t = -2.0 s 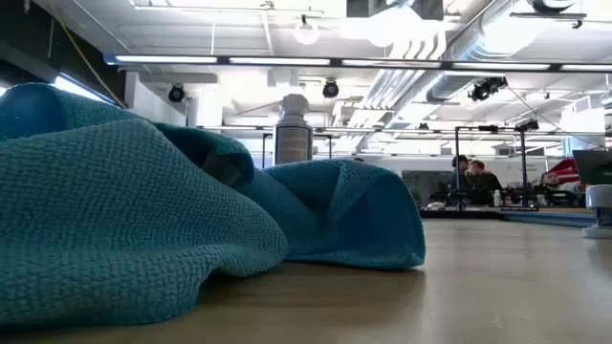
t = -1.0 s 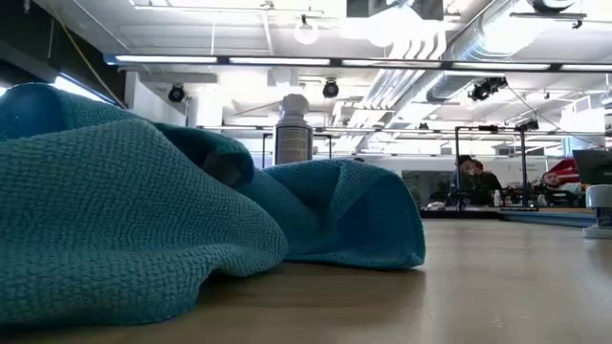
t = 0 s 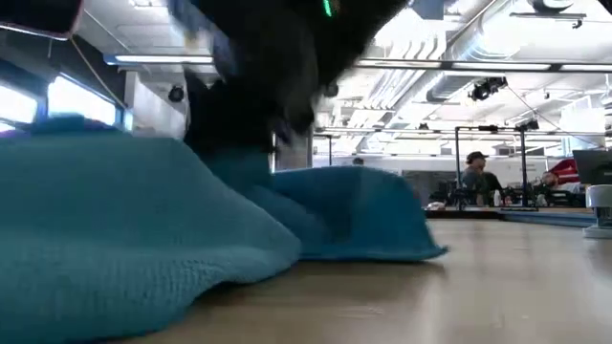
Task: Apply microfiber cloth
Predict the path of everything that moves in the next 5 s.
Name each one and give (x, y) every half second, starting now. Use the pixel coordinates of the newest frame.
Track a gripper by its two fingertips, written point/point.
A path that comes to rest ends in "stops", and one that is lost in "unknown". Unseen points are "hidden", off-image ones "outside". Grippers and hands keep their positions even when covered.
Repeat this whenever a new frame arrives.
blue microfiber cloth: (182, 225) (249, 61) (186, 59) (196, 33) (177, 46) (192, 46) (224, 76) (224, 92) (190, 65) (176, 94) (217, 118)
smartphone in pink case: (29, 10) (61, 21) (48, 2) hidden hidden hidden hidden hidden (76, 7) (80, 28) (76, 26)
right gripper: (191, 177)/(212, 180) outside outside outside outside outside outside outside outside (134, 14)/(148, 14) (177, 20)/(191, 20)

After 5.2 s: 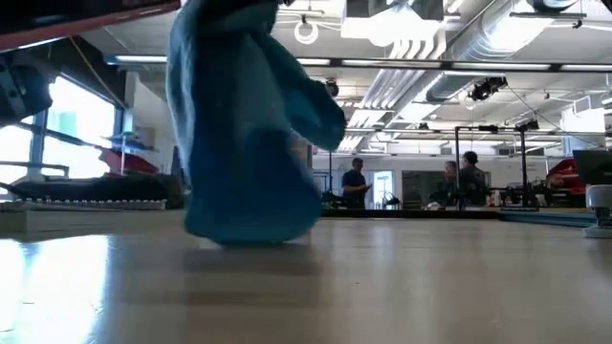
blue microfiber cloth: (249, 124) (170, 103) (183, 102) (191, 88) (228, 115) (180, 100) (226, 70) (265, 52) (282, 74) (316, 62) (239, 110)
smartphone in pink case: (72, 17) (67, 27) (59, 45) (62, 57) (67, 25) (62, 19) (54, 16) (75, 12) (182, 2) stops
right gripper: (206, 24)/(220, 24) (158, 14)/(172, 14) (129, 25)/(143, 25) (129, 27)/(143, 27) (210, 19)/(225, 19) (153, 5)/(167, 5) outside outside outside outside outside

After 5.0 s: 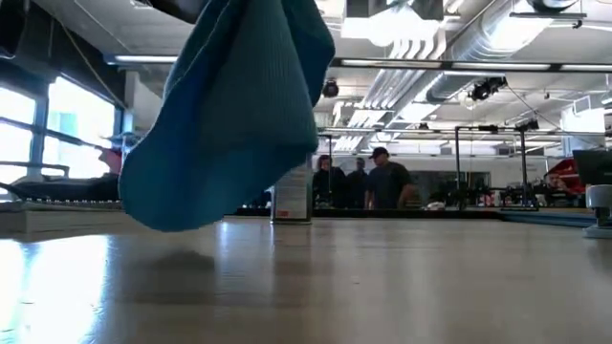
blue microfiber cloth: (239, 110) (266, 91) (308, 46) (256, 17) (91, 0) hidden hidden hidden (314, 195) stops
smartphone in pink case: (182, 4) (186, 3) hidden hidden hidden hidden hidden hidden (56, 92) (53, 180) hidden

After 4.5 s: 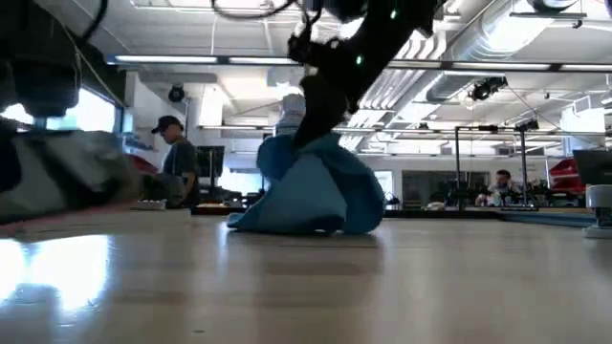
left gripper: (57, 177)/(0, 186) outside outside outside outside (120, 38)/(103, 36) (145, 35)/(134, 37) (144, 42)/(135, 45) (150, 73)/(141, 75) (152, 73)/(144, 75) (154, 76)/(147, 78)
right gripper: (293, 150)/(301, 151) (294, 149)/(303, 148) (296, 149)/(305, 145) (318, 130)/(326, 128) (368, 86)/(377, 91) (420, 50)/(428, 62) (468, 51)/(469, 70) (477, 71)/(473, 87) (483, 76)/(484, 83) stops

